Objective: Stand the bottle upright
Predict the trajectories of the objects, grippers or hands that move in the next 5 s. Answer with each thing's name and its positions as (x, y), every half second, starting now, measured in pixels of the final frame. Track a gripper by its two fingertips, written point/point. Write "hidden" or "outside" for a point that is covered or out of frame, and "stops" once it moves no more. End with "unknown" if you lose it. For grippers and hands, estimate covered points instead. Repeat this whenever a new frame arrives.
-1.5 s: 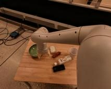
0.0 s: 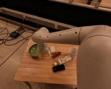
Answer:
robot's right gripper: (40, 59)/(50, 58) (44, 57)/(54, 56) (51, 57)/(60, 54) (59, 57)/(66, 52) (61, 59)/(67, 53) (61, 59)/(67, 53) (61, 59)/(67, 53) (62, 58)/(68, 53) (64, 54)/(71, 49) (64, 55)/(71, 49) (63, 59)/(70, 53)

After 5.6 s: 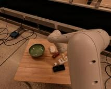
clear plastic bottle with white label: (64, 60) (64, 60) (64, 60) (64, 60) (64, 62) (64, 63) (64, 62) (63, 62) (61, 60) (60, 59) (60, 57)
robot's right gripper: (64, 62)/(69, 54) (64, 62)/(67, 54) (65, 61)/(67, 54) (63, 62)/(65, 55) (62, 66)/(64, 59) (69, 69)/(71, 62) (70, 69)/(71, 64) (71, 66)/(71, 65) (67, 64)/(67, 63) (67, 63)/(67, 62) (66, 62)/(66, 61)

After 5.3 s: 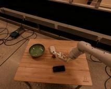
clear plastic bottle with white label: (61, 56) (59, 56) (58, 56) (59, 56) (62, 57) (62, 57) (62, 56) (62, 57) (55, 62) (52, 61) (54, 60)
translucent plastic cup: (74, 52) (74, 51) (75, 50) (75, 49) stops
robot's right gripper: (65, 61)/(65, 61) (63, 62)/(63, 61) (61, 62)/(61, 61) (59, 62)/(59, 61) (60, 62)/(60, 62) (60, 62)/(59, 61) (60, 65)/(59, 59) (62, 67)/(61, 58) stops

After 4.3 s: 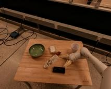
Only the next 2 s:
clear plastic bottle with white label: (52, 61) (53, 60) (55, 60) stops

